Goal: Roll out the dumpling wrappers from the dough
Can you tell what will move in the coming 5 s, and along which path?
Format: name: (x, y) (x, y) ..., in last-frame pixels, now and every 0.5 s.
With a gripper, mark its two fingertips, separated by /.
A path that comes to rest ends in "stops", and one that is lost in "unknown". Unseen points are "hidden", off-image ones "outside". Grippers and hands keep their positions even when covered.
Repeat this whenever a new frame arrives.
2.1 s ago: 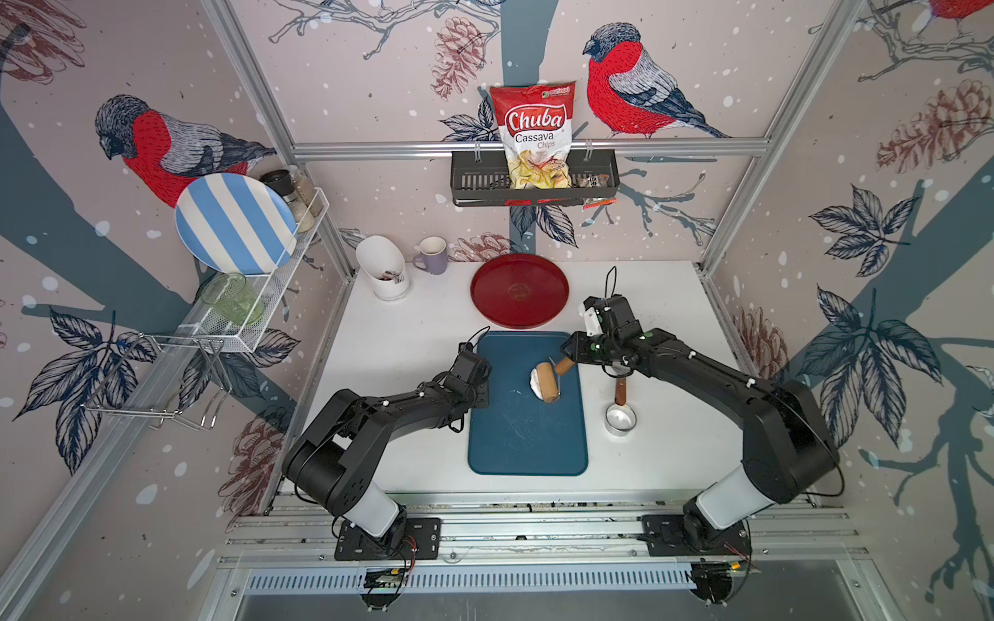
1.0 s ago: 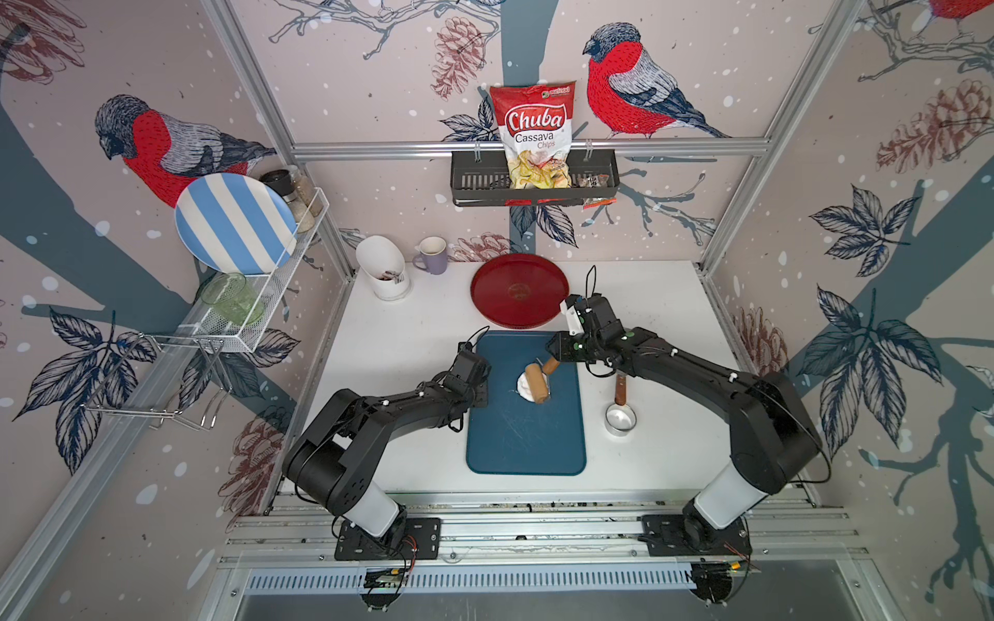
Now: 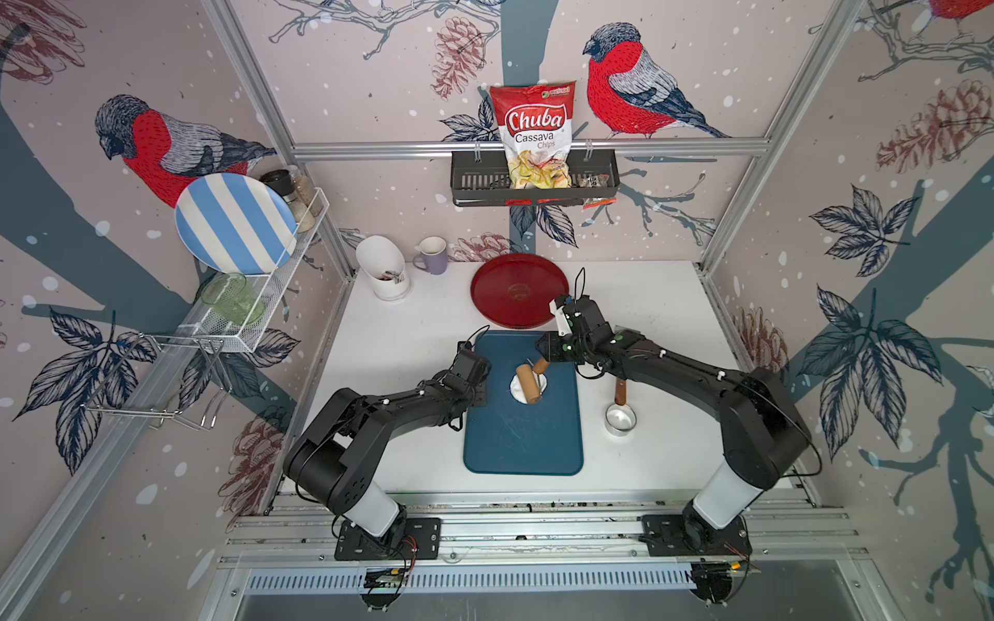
wooden dough roller: (531, 379) (529, 380) (527, 382) (525, 382) (522, 383) (522, 385) (540, 390) (542, 386) (543, 383) (552, 381) (545, 371)
robot's right gripper: (536, 353)/(545, 353) (531, 354)/(541, 353) (524, 357)/(534, 355) (518, 361)/(528, 357) (513, 366)/(522, 360) (512, 367)/(522, 361) (544, 365)/(554, 364) (559, 345)/(569, 346) (553, 353)/(562, 356) (566, 355)/(575, 358) (561, 340)/(570, 341)

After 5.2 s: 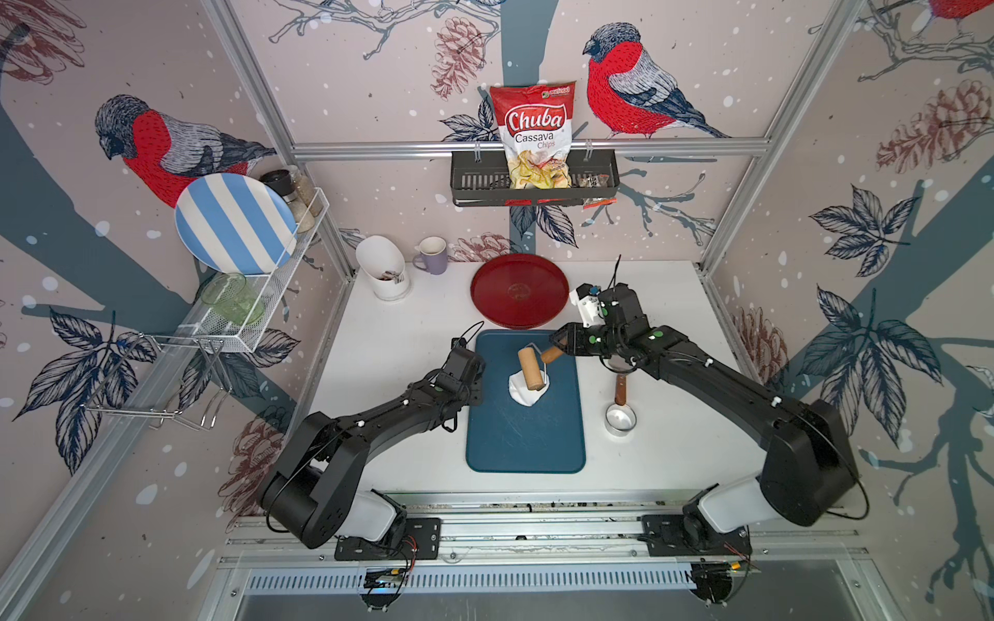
wooden dough roller: (536, 365) (537, 369) (537, 372) (536, 375) (533, 381) stops
robot's left gripper: (459, 384)/(476, 384) (458, 403)/(476, 402) (457, 404)/(474, 403) (459, 405)/(475, 405) (470, 400)/(475, 400) stops
robot's right gripper: (550, 338)/(558, 339) (546, 344)/(555, 344) (542, 340)/(551, 339) (542, 346)/(551, 345) (541, 355)/(550, 355) (537, 357)/(545, 357) (532, 356)/(541, 356) stops

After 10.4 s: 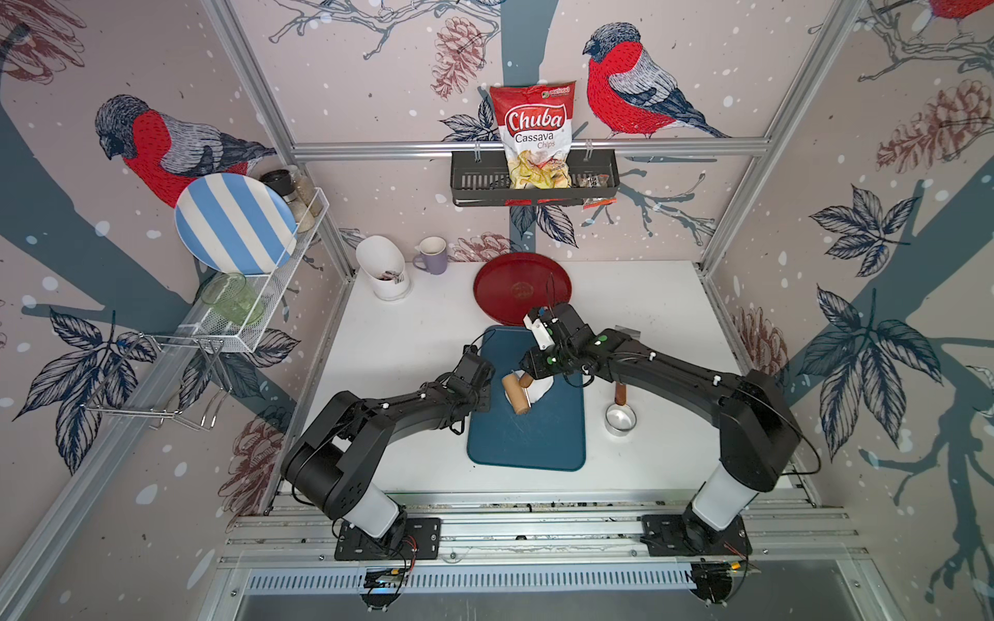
wooden dough roller: (517, 390) (522, 389) (538, 384) (551, 381) (559, 379) (556, 375) (534, 371) (521, 371) (538, 371) (558, 371) (534, 367)
robot's right gripper: (520, 367)/(530, 364) (516, 368)/(525, 365) (547, 360)/(556, 360) (563, 357)/(572, 358) (572, 356)/(581, 358) (581, 350)/(591, 352) (540, 336)/(549, 336) (526, 347)/(535, 348) (552, 345)/(560, 348) (576, 349)/(585, 351) (546, 342)/(555, 343)

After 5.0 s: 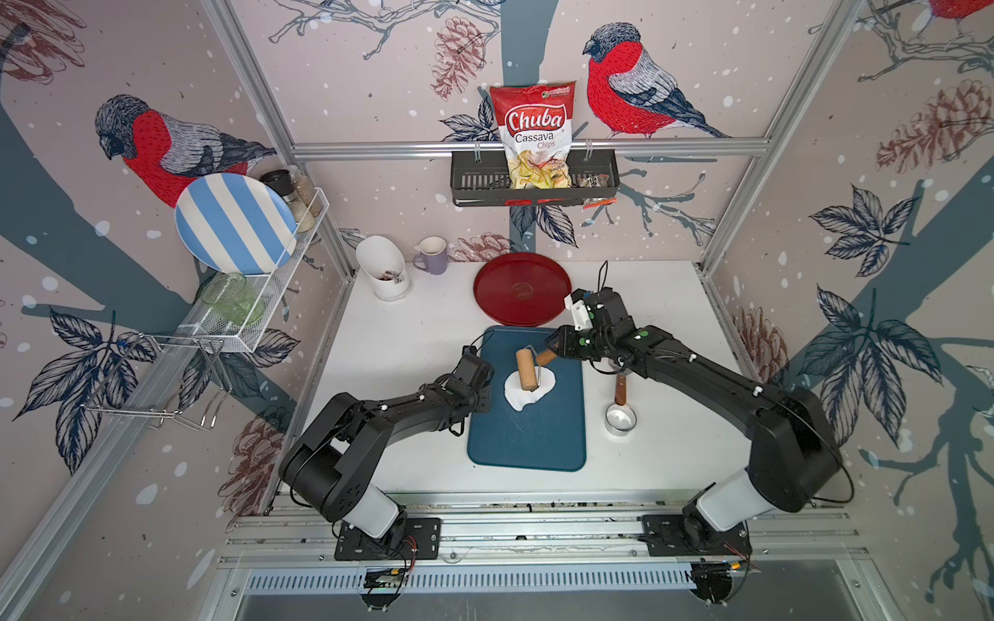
wooden dough roller: (533, 366) (544, 376) (559, 376) (548, 377) (536, 379) (525, 380) (521, 380) (517, 380) (523, 379) (528, 380) (505, 390)
robot's right gripper: (545, 343)/(554, 344) (557, 354)/(565, 356) (574, 354)/(583, 357) (570, 345)/(579, 347) (531, 348)/(539, 349) (538, 355)/(547, 357) (533, 356)/(542, 359) (526, 357)/(535, 360) (536, 356)/(545, 359) (542, 359)/(550, 362) (514, 363)/(523, 364)

